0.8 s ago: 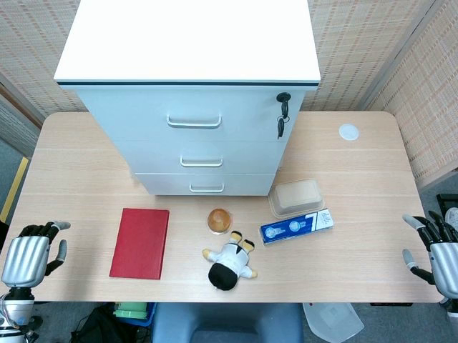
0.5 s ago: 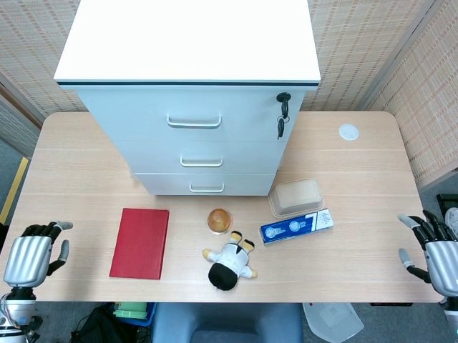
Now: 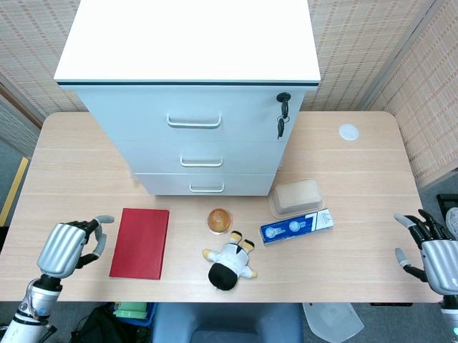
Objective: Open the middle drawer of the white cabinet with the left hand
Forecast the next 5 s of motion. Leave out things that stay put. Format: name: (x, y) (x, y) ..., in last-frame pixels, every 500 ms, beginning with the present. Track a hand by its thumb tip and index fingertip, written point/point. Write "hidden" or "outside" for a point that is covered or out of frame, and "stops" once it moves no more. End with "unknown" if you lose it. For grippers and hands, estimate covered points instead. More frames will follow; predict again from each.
white middle drawer: (200, 157) (200, 157) (200, 157) (200, 157) (200, 158) (200, 162) (200, 166) (199, 170) (199, 173) (199, 176) (199, 179)
left robot hand: (104, 236)/(113, 219) (145, 225)/(157, 204) (175, 210)/(190, 188) (190, 192)/(203, 168) (191, 183)/(204, 161) (190, 188)/(202, 169) (190, 196)/(202, 179) (188, 205)/(201, 188) (184, 212)/(198, 195) (182, 218)/(197, 201) (180, 224)/(195, 207)
right robot hand: (398, 249)/(395, 215) (399, 250)/(397, 216) (401, 252)/(398, 217) (406, 253)/(404, 219) (409, 254)/(408, 221) (410, 255)/(409, 221) (410, 255)/(409, 222) (408, 255)/(407, 221) stops

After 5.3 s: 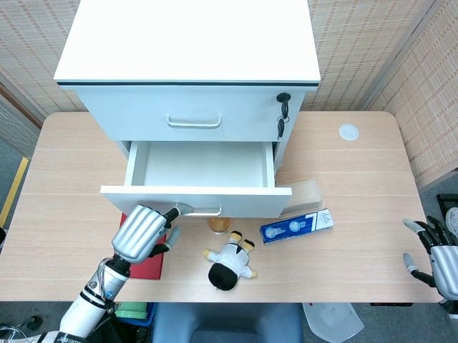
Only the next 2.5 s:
left robot hand: (177, 227)/(192, 209) (174, 235)/(189, 216) (170, 236)/(181, 224) (147, 231)/(153, 227) (113, 231)/(118, 229) (70, 238)/(74, 237)

